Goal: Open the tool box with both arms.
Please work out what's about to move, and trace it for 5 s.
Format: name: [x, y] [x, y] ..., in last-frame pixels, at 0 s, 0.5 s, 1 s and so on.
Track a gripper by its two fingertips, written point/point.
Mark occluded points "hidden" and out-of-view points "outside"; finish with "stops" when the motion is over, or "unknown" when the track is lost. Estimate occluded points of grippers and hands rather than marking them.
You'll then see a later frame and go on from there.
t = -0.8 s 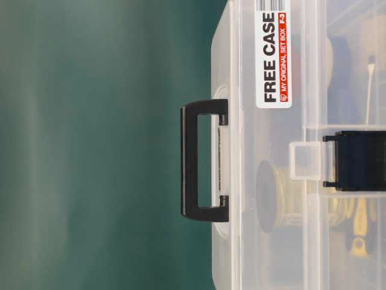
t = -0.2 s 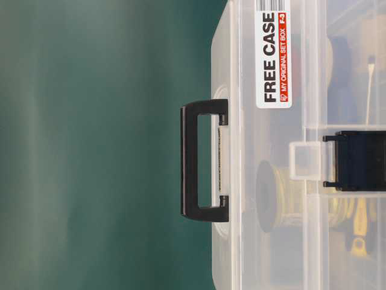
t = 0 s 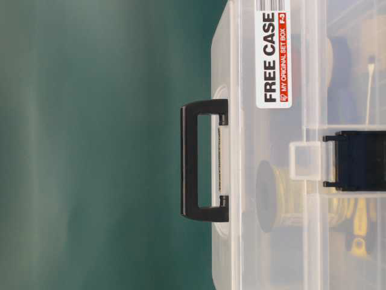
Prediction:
translucent toolbox lid: [263, 158] [263, 158] [263, 159] [263, 159] [261, 159] [237, 158] [209, 157] [193, 156] [186, 157] [191, 158] [198, 158]
right gripper: outside outside outside outside outside outside outside [173, 7]/[168, 10] [181, 23]/[177, 25] [176, 34]/[172, 36] [176, 32]/[172, 35]

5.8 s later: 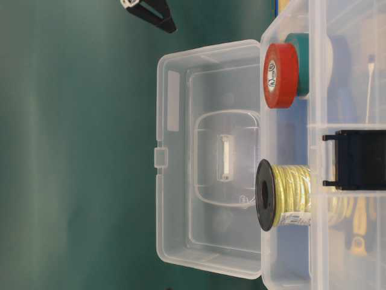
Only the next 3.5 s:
right gripper: [176, 30]/[171, 33] [183, 19]/[178, 22] [190, 9]/[185, 10] [195, 1]/[190, 2] outside outside outside outside

